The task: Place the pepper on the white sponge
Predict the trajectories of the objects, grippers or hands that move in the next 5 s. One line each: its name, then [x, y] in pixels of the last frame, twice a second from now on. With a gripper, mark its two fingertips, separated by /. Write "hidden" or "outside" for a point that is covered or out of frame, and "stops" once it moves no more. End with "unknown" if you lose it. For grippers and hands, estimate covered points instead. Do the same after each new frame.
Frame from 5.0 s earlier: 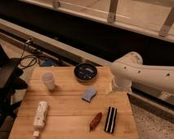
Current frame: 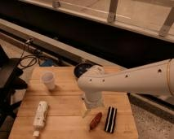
robot's right gripper: [84, 117]/[104, 108] [82, 118]/[101, 109] [80, 119]/[99, 110] [79, 119]/[98, 110] [79, 120]/[98, 112] [80, 120]/[99, 113] [81, 120]/[100, 114] [80, 120]/[100, 114] [80, 120]/[100, 115] [80, 119]/[99, 115] [81, 121]/[100, 117]

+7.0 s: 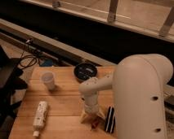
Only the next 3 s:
red pepper: [96, 121] [94, 122] [93, 121] [93, 118] [94, 115] [95, 112] [95, 109]
robot's right gripper: [83, 122]/[102, 120] [86, 123]/[101, 121] [91, 122]/[95, 121] [93, 121]/[94, 121] [93, 115]/[94, 115] [93, 108]/[94, 108] [94, 107]/[96, 107]

